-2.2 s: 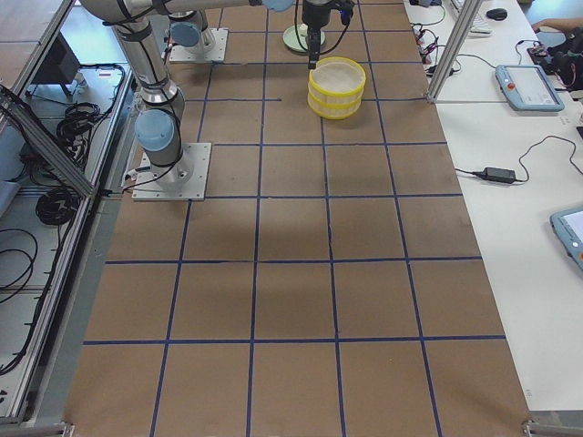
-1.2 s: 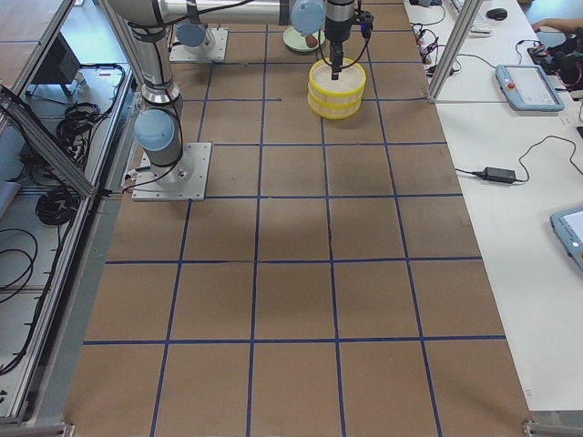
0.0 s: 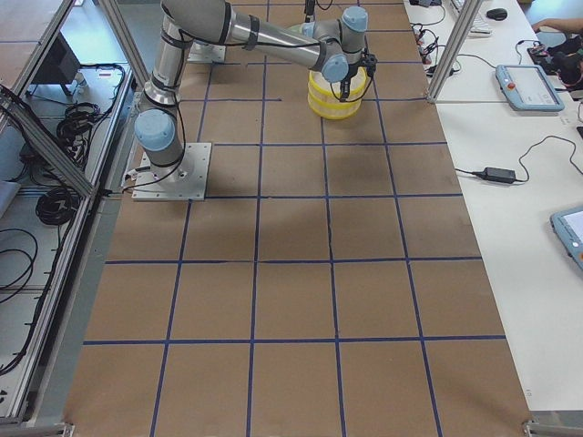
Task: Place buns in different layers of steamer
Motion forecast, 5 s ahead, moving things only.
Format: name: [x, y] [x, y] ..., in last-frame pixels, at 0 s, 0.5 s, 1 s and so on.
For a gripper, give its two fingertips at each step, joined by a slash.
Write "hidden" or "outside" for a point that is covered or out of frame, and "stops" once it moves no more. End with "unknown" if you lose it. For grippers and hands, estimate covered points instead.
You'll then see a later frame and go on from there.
yellow steamer layer with white liner: [337, 82] [340, 88] [344, 94] [346, 102] [346, 108] [345, 111] [344, 111] [344, 111] [344, 97] [343, 81] [344, 79]
robot's left gripper: [304, 14]/[305, 22] [299, 18]/[300, 27] [301, 24]/[302, 27] [309, 20]/[309, 20] [325, 10]/[325, 11] [339, 34]/[339, 35] [340, 72]/[341, 73] [339, 67]/[341, 73] [334, 31]/[334, 40] [313, 26]/[312, 37] [309, 30]/[308, 41]
robot's right gripper: [342, 94]/[342, 101] [341, 96]/[341, 98] [344, 101]/[345, 102] [353, 118]/[353, 120] [354, 125]/[355, 126] [352, 127]/[352, 129] [352, 126]/[352, 128] [352, 123]/[352, 125] [348, 107]/[348, 109] [341, 93]/[341, 95] [341, 94]/[341, 95]

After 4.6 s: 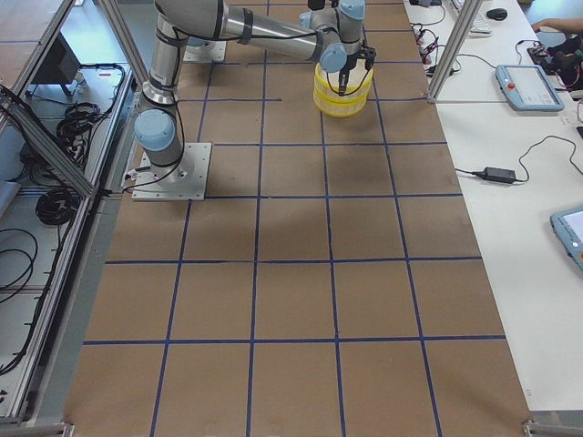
brown bun: hidden hidden hidden hidden hidden hidden [340, 48] [342, 61] [345, 75] [346, 83] [346, 83]
robot's left gripper: [312, 27]/[310, 37] [309, 31]/[308, 41] [312, 35]/[312, 39] [315, 23]/[315, 24] [329, 10]/[329, 11] [331, 26]/[331, 27] [342, 57]/[342, 57] [341, 66]/[345, 68] [339, 62]/[346, 67] [331, 33]/[335, 40] outside
robot's right gripper: [341, 93]/[341, 94] [342, 94]/[341, 95] [341, 95]/[341, 97] [338, 94]/[338, 95] [336, 92]/[335, 100] [343, 84]/[342, 101] [322, 58]/[321, 77] [316, 55]/[317, 74] stops

